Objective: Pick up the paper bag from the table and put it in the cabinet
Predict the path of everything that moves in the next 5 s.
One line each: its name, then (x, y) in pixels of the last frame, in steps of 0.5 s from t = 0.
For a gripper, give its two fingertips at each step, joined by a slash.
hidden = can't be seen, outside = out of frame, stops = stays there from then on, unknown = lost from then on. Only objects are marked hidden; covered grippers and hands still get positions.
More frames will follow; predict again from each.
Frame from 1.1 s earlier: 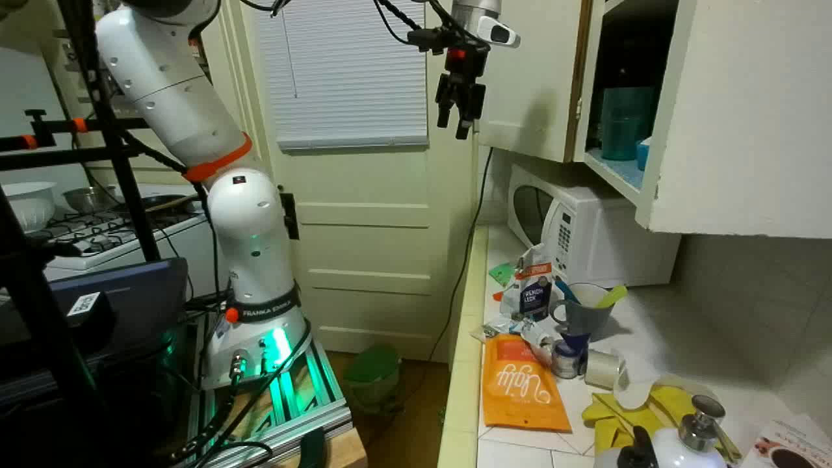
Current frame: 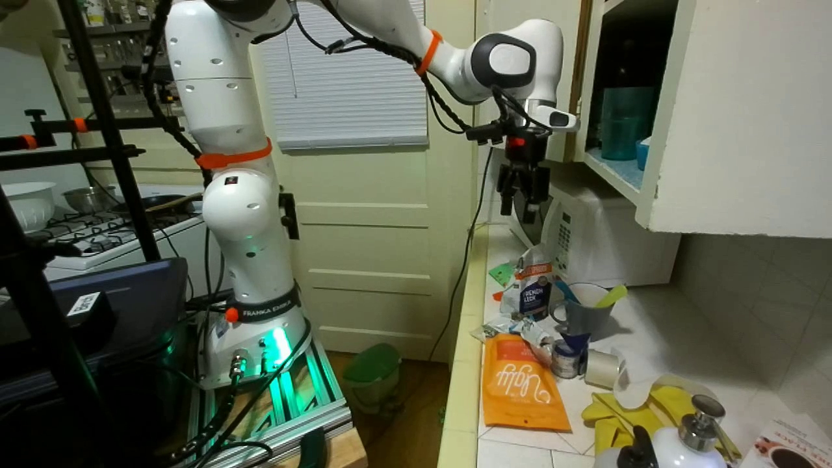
white, orange and navy paper bag: (529, 286) (529, 286) (529, 286) (529, 286) (529, 286) (529, 286) (529, 286) (532, 286) (534, 281) (534, 245) (532, 179)
gripper: (528, 224)/(507, 216) (542, 224)/(518, 216) (536, 241)/(508, 228) (531, 252)/(505, 242) (546, 244)/(518, 232) (549, 247)/(520, 235) (544, 263)/(522, 252) (541, 263)/(535, 260) (540, 256)/(539, 256) (537, 220)/(536, 219) (534, 150)/(533, 150)

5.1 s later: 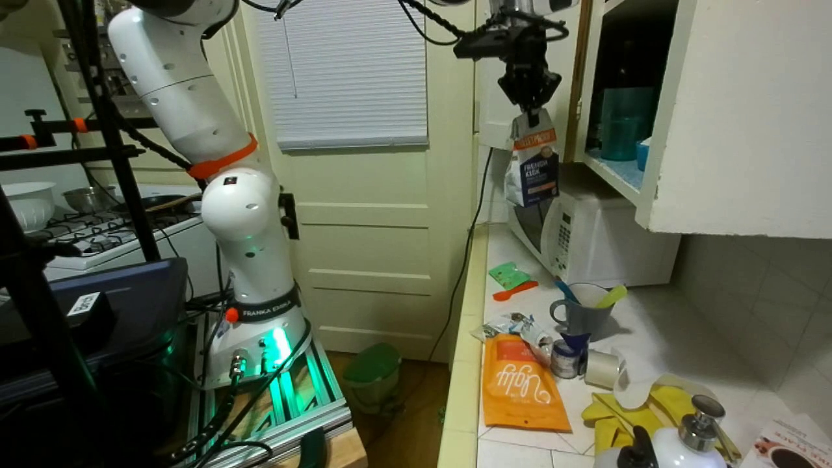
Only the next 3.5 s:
white, orange and navy paper bag: (532, 161) (552, 111) (572, 60) (578, 10) hidden hidden hidden hidden
gripper: (535, 126)/(533, 126) (545, 46)/(544, 46) (563, 24)/(562, 24) outside outside outside outside outside

